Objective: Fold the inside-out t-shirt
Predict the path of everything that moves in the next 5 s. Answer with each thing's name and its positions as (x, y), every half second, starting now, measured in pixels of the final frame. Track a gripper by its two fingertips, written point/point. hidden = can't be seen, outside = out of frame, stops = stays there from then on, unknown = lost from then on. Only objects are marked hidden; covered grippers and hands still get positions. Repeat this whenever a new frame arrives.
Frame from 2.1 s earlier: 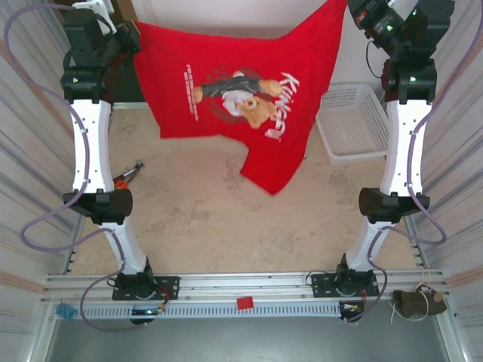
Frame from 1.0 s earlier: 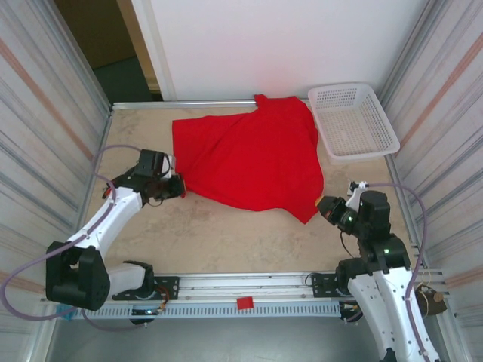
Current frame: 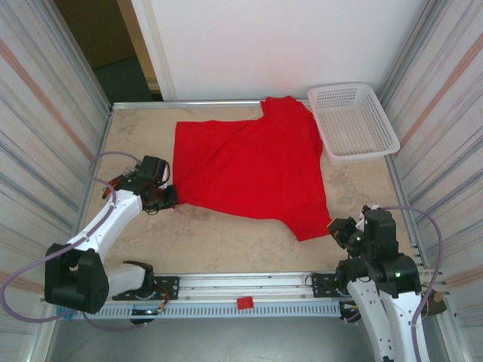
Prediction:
red t-shirt: (254, 164) (254, 164) (254, 160) (254, 157) (254, 157) (254, 156) (254, 156) (254, 155) (253, 161) (252, 168) (251, 173)
robot's left gripper: (172, 201)/(173, 201) (173, 206)/(174, 206) (175, 179)/(177, 179) (173, 173)/(176, 173) (166, 169)/(179, 166) (169, 209)/(182, 203) (172, 198)/(179, 195) (169, 188)/(169, 188) (158, 211)/(168, 206) (154, 193)/(168, 188) (156, 193)/(170, 189)
robot's right gripper: (330, 224)/(330, 224) (326, 220)/(326, 220) (321, 185)/(321, 185) (323, 163)/(323, 163) (312, 139)/(325, 149) (312, 194)/(325, 203) (312, 193)/(322, 199) (327, 192)/(327, 192) (324, 212)/(334, 219) (310, 202)/(319, 207) (309, 202)/(318, 207)

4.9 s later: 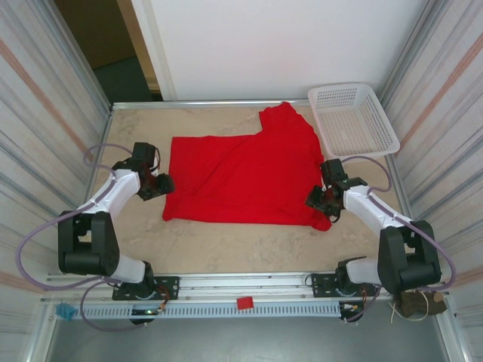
red t-shirt: (251, 173) (251, 173) (251, 173) (251, 172) (251, 172) (251, 172) (251, 172) (250, 170) (248, 164) stops
robot's left gripper: (156, 193)/(170, 189) (156, 191)/(170, 187) (156, 188)/(170, 184) (156, 184)/(170, 180) (155, 191)/(169, 186) (161, 201)/(174, 196) (171, 196)/(171, 196) (171, 181)/(171, 181) (160, 163)/(160, 163) (160, 156)/(163, 155) (157, 191)/(169, 183)
robot's right gripper: (310, 203)/(318, 207) (310, 204)/(311, 204) (307, 181)/(307, 181) (299, 156)/(304, 159) (311, 186)/(322, 191) (307, 216)/(317, 220) (306, 215)/(316, 218) (313, 216)/(313, 216) (326, 209)/(326, 209) (330, 204)/(330, 204) (320, 202)/(334, 207)

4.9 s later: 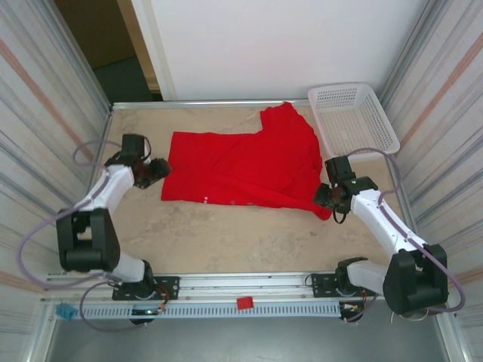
red t-shirt: (248, 164) (248, 164) (248, 164) (246, 161) (245, 161) (246, 158) (245, 161) (242, 171) (240, 182) stops
robot's left gripper: (156, 178)/(168, 171) (162, 206)/(173, 198) (169, 197)/(173, 194) (159, 181)/(159, 181) (152, 189)/(152, 189) (155, 179)/(155, 179) (151, 166)/(151, 166) (151, 193)/(152, 193) (138, 199)/(152, 187) (148, 184)/(162, 175) (154, 193)/(168, 185)
robot's right gripper: (319, 199)/(332, 203) (317, 219)/(330, 225) (319, 222)/(319, 222) (325, 204)/(325, 204) (333, 201)/(333, 201) (338, 169)/(338, 169) (349, 164)/(349, 164) (338, 201)/(353, 210) (316, 191)/(328, 197) (295, 183)/(306, 186) (300, 186)/(300, 186)

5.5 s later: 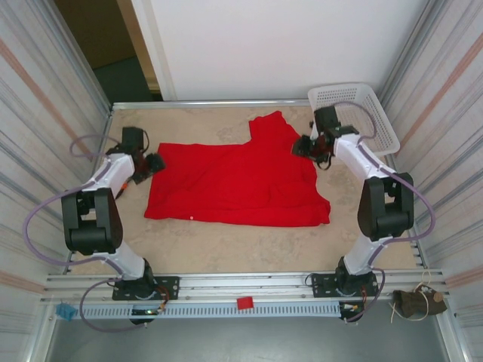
red t-shirt: (241, 179) (241, 179) (241, 179) (241, 179) (241, 170) (241, 161) (239, 176) (239, 179) stops
robot's left gripper: (145, 175)/(160, 167) (151, 146)/(166, 139) (155, 148)/(169, 142) (157, 149)/(171, 144) (166, 141)/(166, 141) (156, 133)/(156, 133) (158, 166)/(158, 166) (150, 159)/(150, 159) (143, 173)/(154, 163) (162, 171)/(174, 162) (165, 175)/(176, 166)
robot's right gripper: (296, 152)/(307, 156) (284, 112)/(297, 116) (277, 119)/(290, 122) (272, 118)/(278, 120) (278, 111)/(278, 111) (291, 92)/(291, 92) (298, 153)/(298, 153) (313, 156)/(313, 156) (316, 173)/(329, 178) (300, 173)/(310, 176) (307, 187)/(307, 187)

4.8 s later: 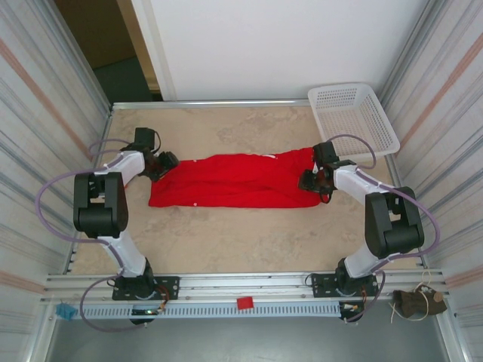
robot's left gripper: (164, 174)/(176, 165) (165, 175)/(176, 167) (165, 175)/(177, 167) (166, 175)/(177, 167) (167, 175)/(178, 167) (165, 171)/(177, 163) (159, 164)/(172, 157) (157, 161)/(171, 154) (159, 176)/(173, 169) stops
robot's right gripper: (303, 185)/(313, 187) (307, 182)/(307, 182) (311, 185)/(323, 188) (313, 185)/(313, 185) (300, 192)/(314, 194) (299, 167)/(313, 171) (311, 184)/(327, 192) (312, 174)/(328, 184) (307, 163)/(323, 172) (317, 163)/(335, 172) (311, 156)/(330, 164)

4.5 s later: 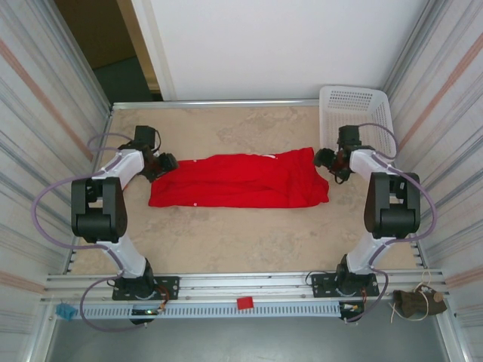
red t-shirt: (240, 181) (240, 181) (240, 181) (241, 181) (242, 180) (251, 179) (251, 178) (240, 179) (226, 182) (219, 186) (211, 189)
robot's left gripper: (161, 175)/(174, 168) (160, 172)/(174, 165) (159, 175)/(172, 168) (159, 174)/(172, 167) (156, 175)/(170, 167) (171, 183)/(185, 177) (183, 182)/(197, 177) (177, 166)/(191, 160) (166, 163)/(178, 155) (155, 167)/(166, 157) (147, 168)/(157, 157)
robot's right gripper: (318, 163)/(335, 172) (311, 156)/(330, 164) (304, 174)/(324, 180) (300, 173)/(310, 177) (304, 175)/(305, 175) (314, 161)/(314, 161) (297, 149)/(297, 149) (270, 144)/(270, 144) (232, 146)/(232, 146) (197, 165)/(197, 165) (167, 177)/(184, 173)

